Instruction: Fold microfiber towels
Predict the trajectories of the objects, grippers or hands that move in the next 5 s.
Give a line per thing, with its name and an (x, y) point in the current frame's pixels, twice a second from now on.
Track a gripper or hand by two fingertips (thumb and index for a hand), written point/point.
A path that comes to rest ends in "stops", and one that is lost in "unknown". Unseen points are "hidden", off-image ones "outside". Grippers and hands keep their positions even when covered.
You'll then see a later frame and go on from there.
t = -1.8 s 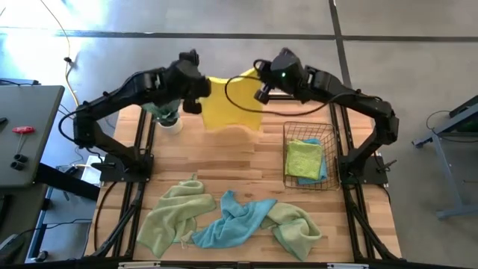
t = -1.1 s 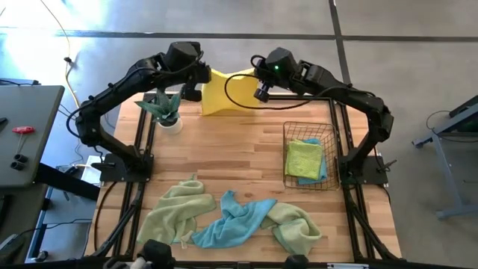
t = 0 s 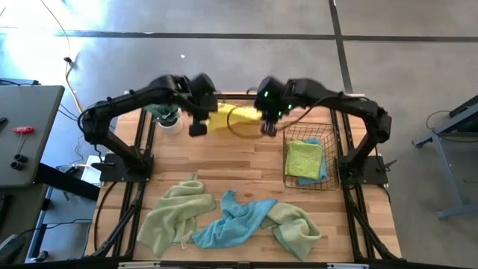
yellow microfiber towel: (234, 117) (234, 130) (238, 108) (235, 106) (240, 102) (239, 111) (236, 131) (237, 126) (238, 101) (233, 94) (234, 131)
robot's left gripper: (209, 119)/(209, 119) (210, 138)/(210, 138) (211, 92)/(211, 92) (212, 82)/(212, 82) (207, 70)/(207, 70) (212, 104)/(212, 104) (217, 135)/(217, 135) (208, 108)/(208, 108) (207, 72)/(207, 72) (211, 94)/(211, 94) (212, 145)/(212, 145)
robot's right gripper: (261, 119)/(261, 119) (263, 140)/(263, 140) (260, 87)/(260, 87) (261, 87)/(261, 87) (265, 66)/(265, 66) (266, 100)/(266, 100) (267, 144)/(267, 144) (258, 105)/(258, 105) (259, 62)/(259, 62) (258, 89)/(258, 88) (260, 127)/(260, 127)

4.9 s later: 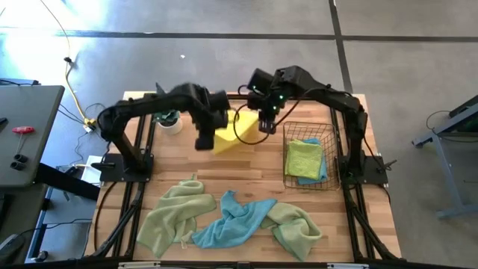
yellow microfiber towel: (234, 129) (233, 140) (233, 149) (233, 153) (234, 152) (234, 150) (234, 149) (234, 149) (233, 149) (230, 149) (227, 149)
robot's left gripper: (212, 138)/(212, 138) (215, 159)/(215, 159) (213, 172)/(213, 172) (214, 168)/(214, 168) (210, 148)/(210, 148) (211, 139)/(211, 139) (209, 136)/(209, 136) (205, 129)/(206, 133) (202, 142)/(204, 147) (205, 158)/(207, 162) (207, 160)/(210, 165)
robot's right gripper: (260, 121)/(260, 121) (263, 149)/(263, 149) (267, 171)/(267, 171) (262, 160)/(262, 160) (256, 143)/(256, 143) (256, 137)/(256, 137) (254, 133)/(254, 133) (258, 131)/(259, 124) (259, 145)/(262, 139) (263, 160)/(263, 154) (255, 165)/(255, 158)

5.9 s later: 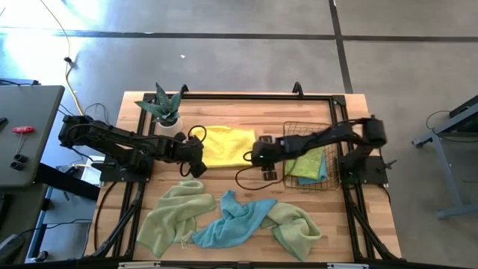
robot's left gripper: (198, 152)/(201, 157) (200, 155)/(202, 161) (189, 155)/(194, 157) (192, 161)/(197, 161) (196, 160)/(201, 161) (183, 158)/(188, 159) (187, 162)/(192, 162) (186, 164)/(194, 163) (193, 165)/(200, 162) (194, 164)/(196, 164) (194, 172)/(194, 172)

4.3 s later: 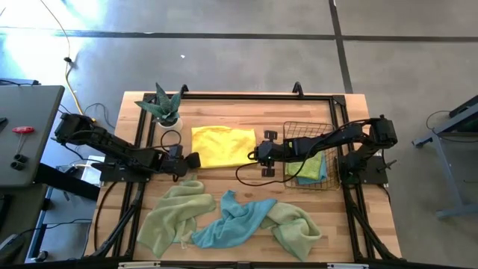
yellow microfiber towel: (223, 147) (221, 149) (214, 156) (210, 158) (215, 158) (224, 160) (229, 162) stops
robot's left gripper: (193, 165)/(198, 164) (195, 167)/(196, 167) (186, 173)/(186, 173) (180, 163)/(180, 163) (202, 159)/(202, 159) (226, 170)/(226, 170) (237, 177)/(237, 177) (243, 173)/(244, 175) (239, 168)/(245, 176) (227, 176)/(227, 188) (227, 180)/(224, 191)

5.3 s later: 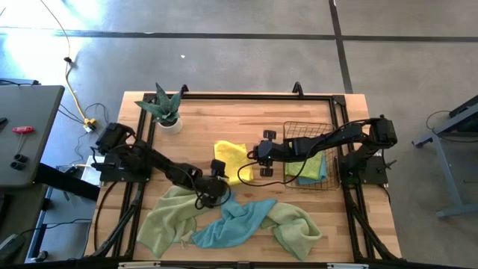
yellow microfiber towel: (233, 163) (237, 153) (238, 151) (239, 151) (239, 151) (238, 151) (238, 152) (237, 152) (238, 162) (240, 166) (238, 158)
hand on the left: outside outside outside (413, 204)/(406, 209) outside outside outside (257, 24)/(255, 28) outside outside outside
robot's left gripper: (228, 176)/(225, 187) (232, 163)/(232, 175) (235, 160)/(236, 172) (233, 149)/(234, 161) (229, 139)/(231, 149) (230, 141)/(231, 150) (228, 144)/(229, 153) (222, 148)/(226, 154) (230, 158)/(235, 164) (238, 158)/(237, 167) (236, 158)/(237, 167)
robot's right gripper: (255, 156)/(256, 149) (255, 156)/(256, 149) (255, 156)/(255, 149) (251, 153)/(251, 145) (238, 155)/(242, 153) (239, 156)/(243, 156) (239, 154)/(243, 155) (240, 155)/(245, 154) (244, 148)/(249, 146) (244, 164)/(248, 161) (244, 163)/(248, 161)

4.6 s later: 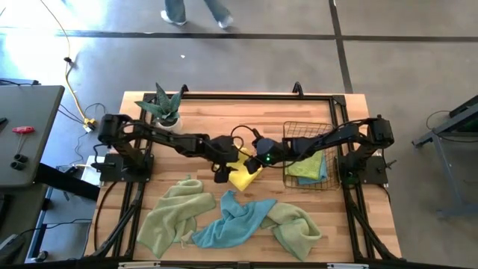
yellow microfiber towel: (240, 167) (238, 156) (221, 138) (221, 138) (221, 138) (222, 138) (222, 138) (226, 137) (243, 134) (256, 129) (267, 125)
robot's left gripper: (238, 161)/(237, 170) (234, 153)/(236, 161) (221, 138)/(226, 143) (217, 133)/(223, 139) (216, 135)/(222, 142) (209, 139)/(215, 145) (213, 139)/(219, 144) (216, 139)/(222, 144) (215, 134)/(220, 139) (209, 134)/(215, 140) (209, 132)/(214, 139)
robot's right gripper: (244, 164)/(248, 161) (244, 163)/(248, 161) (240, 146)/(245, 145) (237, 136)/(243, 137) (235, 137)/(244, 138) (231, 138)/(239, 138) (232, 137)/(237, 137) (234, 138)/(234, 138) (244, 129)/(244, 129) (266, 111)/(266, 111) (273, 115)/(273, 115)

